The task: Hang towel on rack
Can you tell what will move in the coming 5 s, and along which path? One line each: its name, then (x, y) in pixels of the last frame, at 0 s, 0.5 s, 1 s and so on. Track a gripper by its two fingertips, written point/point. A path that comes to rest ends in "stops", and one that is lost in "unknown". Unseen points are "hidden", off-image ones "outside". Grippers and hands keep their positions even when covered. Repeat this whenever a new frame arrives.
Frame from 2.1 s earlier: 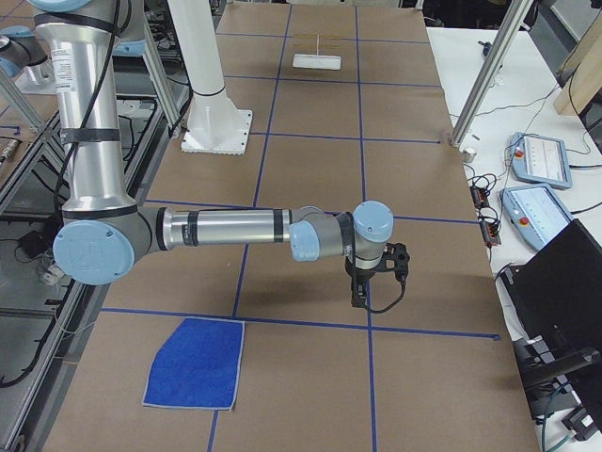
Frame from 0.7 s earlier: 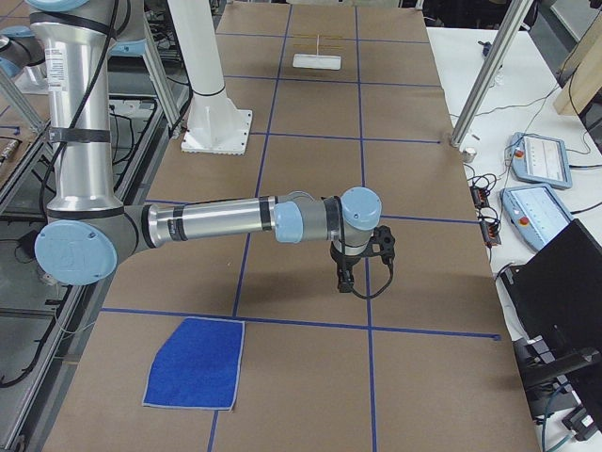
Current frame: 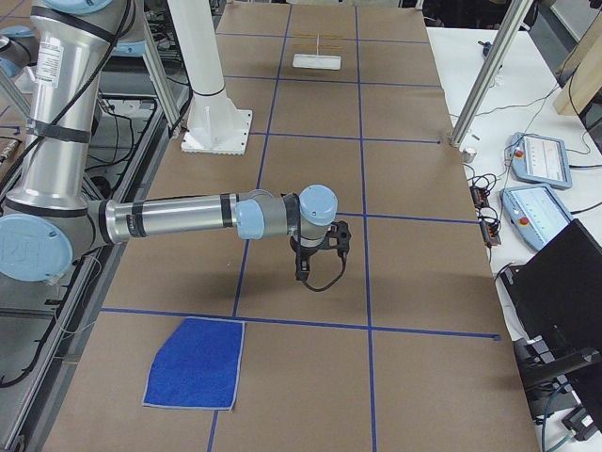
blue towel with dark gray back: (198, 364) (198, 364) (198, 364) (198, 364) (198, 364) (198, 364) (198, 364) (198, 364) (204, 358) (217, 346) (233, 331)
robot's right gripper: (299, 245)/(299, 274) (280, 273)/(275, 300) (267, 283)/(262, 311) (254, 290)/(250, 316) (247, 297)/(242, 322) (243, 305)/(240, 325) (240, 311)/(237, 328) (237, 318)/(236, 324) (237, 320)/(237, 321) (246, 306)/(246, 306) (273, 277)/(273, 278)

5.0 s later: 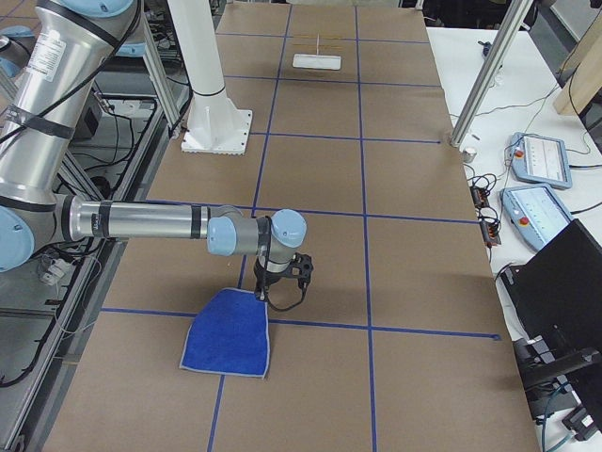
blue towel with dark gray back: (229, 335) (289, 273) (346, 212) (352, 156) (368, 117) (369, 95) (363, 87) (360, 82) (359, 78) stops
robot's left gripper: outside outside outside (365, 7)/(370, 6) (357, 33)/(370, 29) (350, 45)/(367, 40) (353, 48)/(373, 42) (354, 51)/(374, 44) (352, 52)/(372, 45) (349, 54)/(367, 48) (356, 54)/(360, 53)
robot's right gripper: (271, 280)/(271, 280) (323, 222)/(323, 222) (347, 152)/(347, 152) (359, 105)/(359, 105) (376, 75)/(376, 75) (376, 55)/(375, 55) (370, 45)/(370, 45) (365, 38)/(365, 38) (363, 32)/(363, 32) stops

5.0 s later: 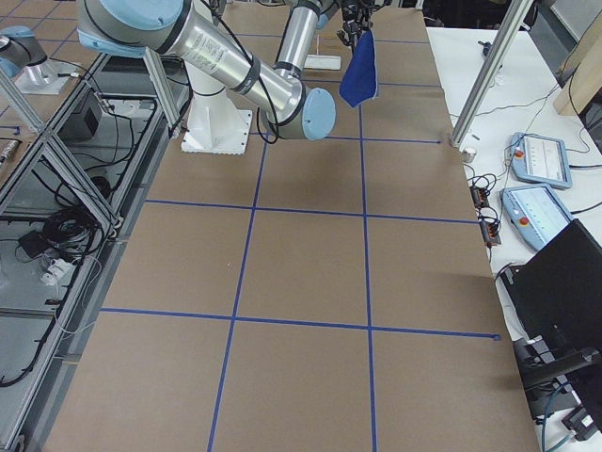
blue towel with dark gray back: (360, 73) (354, 79) (348, 80) (341, 78) (335, 75) hidden hidden (322, 40) stops
robot's left gripper: (356, 54)/(360, 53) (358, 54)/(358, 54) (357, 54)/(358, 53) (347, 49)/(347, 49) (331, 46)/(331, 46) (318, 38)/(318, 38) (326, 24)/(326, 24) (328, 15)/(328, 15) stops
robot's right gripper: (365, 30)/(365, 30) (366, 30)/(366, 31) (361, 33)/(354, 49) (352, 66)/(344, 89) (355, 92)/(348, 114) (358, 108)/(353, 130) (360, 115)/(355, 136) stops

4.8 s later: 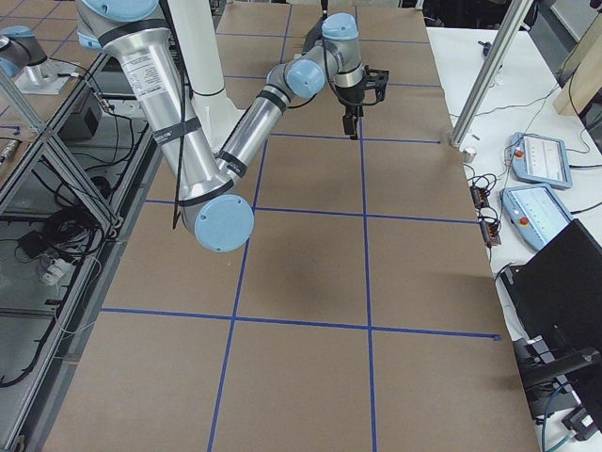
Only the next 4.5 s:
robot's left gripper: (325, 17)/(325, 17) (326, 16)/(325, 15) (342, 8)/(342, 11) (351, 0)/(350, 9) outside/(348, 8) outside/(346, 3) stops
robot's right gripper: (359, 118)/(354, 139) (360, 119)/(354, 140) (361, 135)/(358, 156) (358, 169)/(359, 190) (344, 196)/(348, 220) (340, 221)/(347, 247) (331, 245)/(338, 272) (324, 251)/(329, 280) stops

